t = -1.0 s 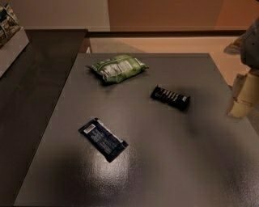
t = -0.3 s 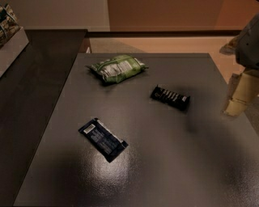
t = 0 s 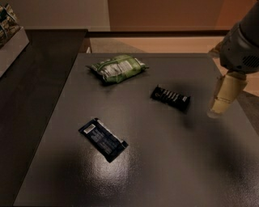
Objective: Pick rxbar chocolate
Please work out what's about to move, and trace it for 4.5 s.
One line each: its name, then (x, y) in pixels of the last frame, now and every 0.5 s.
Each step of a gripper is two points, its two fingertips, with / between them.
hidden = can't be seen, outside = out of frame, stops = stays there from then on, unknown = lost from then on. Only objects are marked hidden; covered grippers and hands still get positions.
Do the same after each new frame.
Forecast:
black chocolate rxbar: (170, 98) (170, 98) (170, 98) (170, 98) (170, 98) (170, 98) (169, 99) (168, 98) (170, 92) (174, 80)
robot gripper: (213, 115)/(210, 53) (193, 113)/(194, 60) (179, 110)/(184, 67) (176, 114)/(181, 73) (173, 118)/(179, 79) (171, 118)/(176, 85) (171, 112)/(174, 91) (173, 106)/(174, 93) (175, 99)/(176, 87) (180, 87)/(181, 75)

